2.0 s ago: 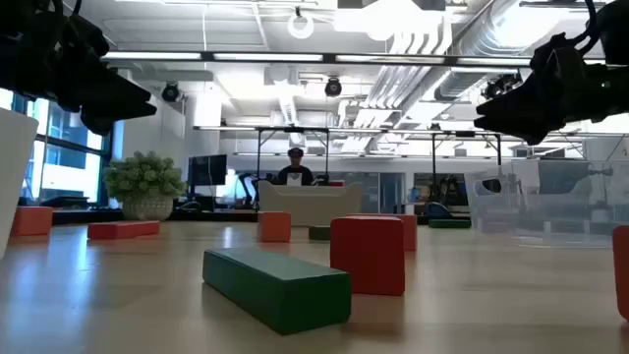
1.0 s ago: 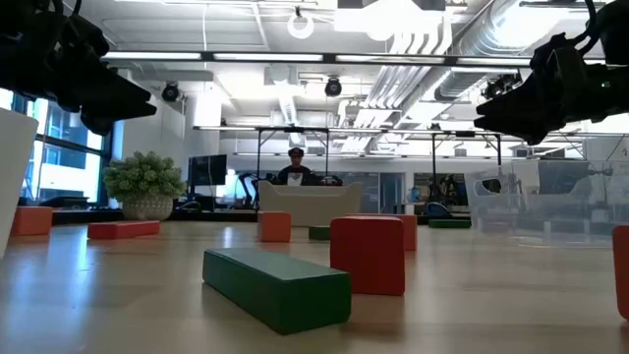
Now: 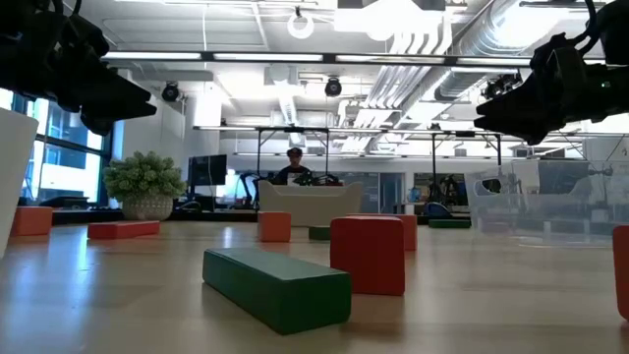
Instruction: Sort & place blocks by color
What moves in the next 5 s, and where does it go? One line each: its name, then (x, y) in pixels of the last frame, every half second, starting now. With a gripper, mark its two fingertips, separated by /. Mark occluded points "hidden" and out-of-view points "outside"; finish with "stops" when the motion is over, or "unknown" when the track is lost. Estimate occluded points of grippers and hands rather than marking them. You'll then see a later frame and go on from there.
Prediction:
robot's right gripper: (475, 115)/(473, 127) (475, 115)/(473, 127) (475, 115)/(473, 126) (475, 115)/(473, 127) (475, 115)/(473, 127) (474, 112)/(473, 126) (473, 63)/(478, 83) (457, 48)/(471, 60) (458, 78)/(478, 84) (447, 115)/(461, 119) (448, 163)/(450, 164)

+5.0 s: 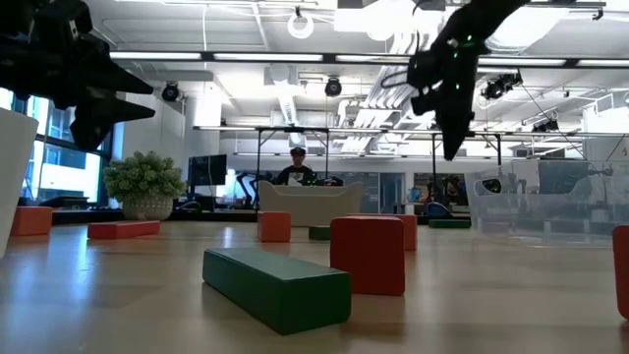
flat green block: (449, 223) (449, 223) (449, 223) (449, 223) (449, 223) (429, 198) (374, 144) (322, 111) (304, 157) (309, 182) hidden
robot's right gripper: (448, 163)/(450, 164) (445, 194)/(440, 194) (446, 211)/(438, 211) (447, 230)/(440, 229) (445, 231)/(444, 231) (425, 203)/(425, 203) (362, 143)/(364, 143) (312, 106)/(316, 108) (296, 156)/(300, 156) (304, 193)/(308, 193) (310, 200)/(314, 200)

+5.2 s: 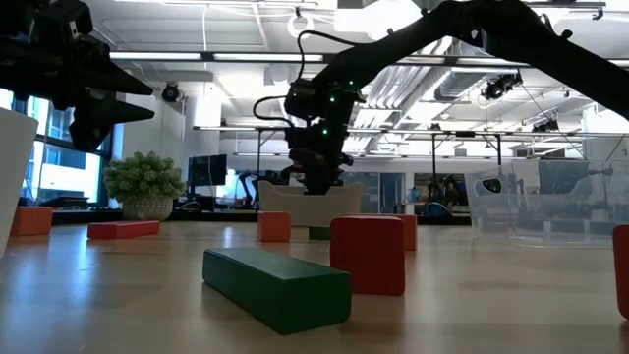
flat red block: (124, 229) (124, 229) (124, 229) (124, 229) (124, 229) (124, 229) (124, 229) (123, 229) (120, 229) (122, 214) (118, 160)
robot's left gripper: (158, 116)/(158, 97) (158, 118)/(158, 95) (159, 98)/(158, 72) (147, 107)/(156, 83) (157, 132)/(177, 113) (155, 170)/(183, 156) (135, 205)/(167, 196) (124, 226)/(157, 221) (119, 236)/(144, 235) (131, 228)/(144, 227) (143, 162)/(150, 156)
robot's right gripper: (311, 201)/(317, 200) (308, 193)/(315, 191) (305, 150)/(311, 149) (313, 131)/(320, 129) (337, 116)/(343, 113) (350, 117)/(356, 115) (348, 119)/(354, 118) (348, 119)/(353, 118) (348, 119)/(353, 118) (349, 120)/(355, 120) (353, 121)/(360, 123)

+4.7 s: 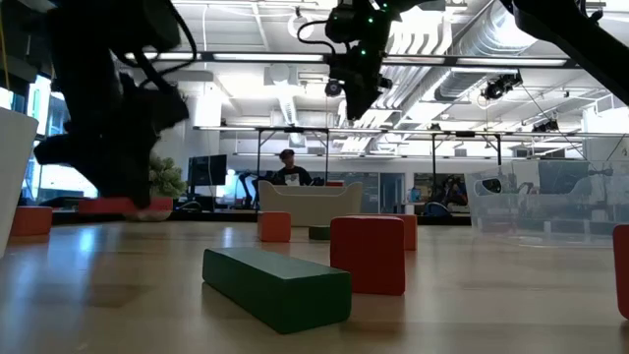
flat red block: (125, 205) (114, 130) hidden hidden hidden hidden hidden hidden hidden hidden hidden
robot's left gripper: (138, 207)/(150, 204) (135, 140)/(138, 131) (56, 123)/(44, 109) outside outside outside outside outside outside outside outside
robot's right gripper: (351, 121)/(358, 121) (355, 118)/(362, 121) (345, 98)/(351, 105) (340, 73)/(344, 83) (371, 47)/(370, 59) (467, 48)/(469, 57) (591, 61)/(588, 75) outside outside outside outside

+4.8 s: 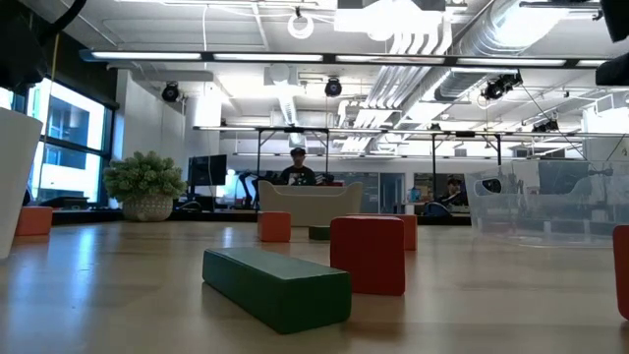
flat red block: hidden hidden hidden hidden hidden hidden hidden (475, 84) (492, 100) (535, 139) (552, 169)
robot's left gripper: outside outside (6, 52)/outside (89, 67)/(54, 15) (147, 85)/(130, 47) (202, 106)/(197, 84) (242, 119)/(245, 106) (253, 122)/(255, 114) (252, 122)/(255, 115) (274, 106)/(280, 96) (292, 93)/(300, 80)
robot's right gripper: outside outside outside outside outside outside (582, 124)/(574, 129) (484, 95)/(486, 96) (482, 104)/(484, 99) (552, 145)/(554, 142) (564, 179)/(567, 181)

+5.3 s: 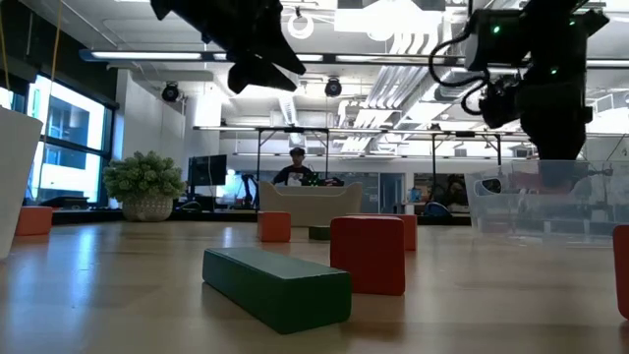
flat red block: (544, 181) (544, 203) (545, 208) (547, 221) (547, 231) stops
flat green block: (329, 233) (329, 233) (329, 233) (329, 233) (329, 233) (329, 233) (329, 233) (328, 233) (328, 233) (321, 225) (327, 163)
robot's left gripper: (296, 89)/(305, 75) (300, 97)/(310, 82) (342, 134)/(354, 120) (344, 184)/(357, 175) (337, 193)/(349, 186) (331, 200)/(342, 196) (328, 220)/(341, 218) (326, 228)/(339, 227) (327, 238)/(333, 240) (322, 226)/(324, 225) (324, 159)/(327, 157)
robot's right gripper: (552, 189)/(554, 191) (557, 210)/(559, 211) (560, 214)/(562, 215) (559, 214)/(562, 215) (561, 212)/(568, 215) (532, 202)/(545, 208) (477, 156)/(489, 162) (471, 149)/(482, 155) (470, 149)/(482, 155) (466, 150)/(480, 155) (459, 151)/(474, 154)

